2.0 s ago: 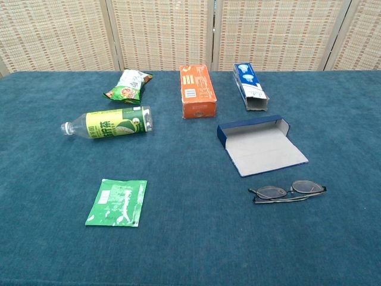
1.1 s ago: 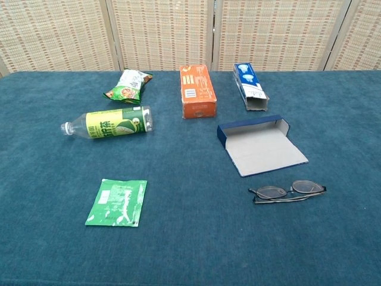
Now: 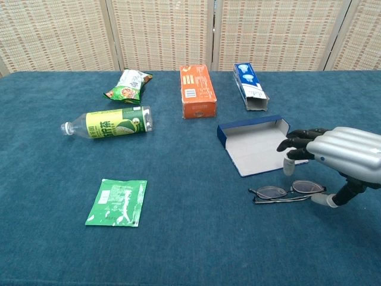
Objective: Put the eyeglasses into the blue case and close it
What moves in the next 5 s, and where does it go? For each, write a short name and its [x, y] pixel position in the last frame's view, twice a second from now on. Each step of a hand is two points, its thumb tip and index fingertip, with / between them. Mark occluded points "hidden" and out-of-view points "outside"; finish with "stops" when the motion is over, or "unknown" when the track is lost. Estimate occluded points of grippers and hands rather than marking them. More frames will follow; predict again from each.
eyeglasses: [288, 192] [288, 192] [288, 192] [286, 171] [271, 135] [260, 136] [260, 143] [260, 143] [254, 139] [252, 133] [251, 133]
robot hand: [313, 198]/[288, 174] [290, 197]/[272, 181] [283, 195]/[272, 185] [282, 171]/[276, 168] [271, 134]/[267, 131] [264, 138]/[255, 131] [268, 145]/[237, 102] [274, 149]/[242, 102] [260, 140]/[230, 95] [247, 135]/[221, 90] [249, 134]/[222, 89]

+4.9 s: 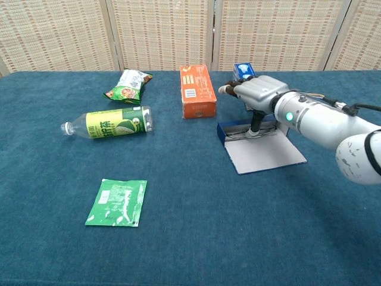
eyeglasses: [251, 133] [251, 133] [251, 133] [251, 133] [251, 133] [248, 132] [239, 127] [238, 127] [238, 127] [237, 126] [246, 134]
blue glasses case: [260, 144] [260, 144] [260, 144] [260, 144] [260, 144] [257, 142] [246, 135] [241, 129] [242, 129] [242, 128] [252, 134]
robot hand: [246, 135]/[220, 91] [260, 132]/[230, 82] [295, 150]/[262, 98] [304, 162]/[270, 113] [303, 166]/[268, 117] [299, 164]/[262, 117] [288, 150]/[257, 111] [274, 140]/[245, 102] [266, 140]/[256, 127] [266, 138]/[263, 129] [279, 142]/[278, 136]

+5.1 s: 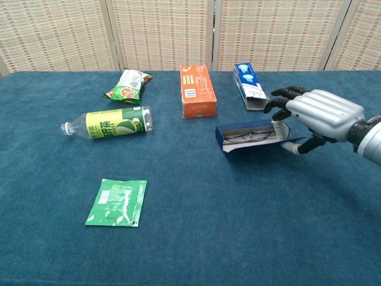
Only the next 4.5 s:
eyeglasses: [249, 136] [277, 153] [279, 155] hidden hidden hidden hidden hidden hidden hidden
blue glasses case: [255, 136] [281, 151] [282, 153] [278, 152] [278, 152] [278, 152] [278, 152] [274, 151] stops
robot hand: [283, 144]/[282, 138] [313, 152]/[313, 145] [309, 146]/[306, 139] [291, 139]/[267, 107] [287, 137]/[260, 101] [302, 144]/[274, 112] [290, 161]/[265, 136] [284, 160]/[266, 135] [320, 133]/[291, 74] outside

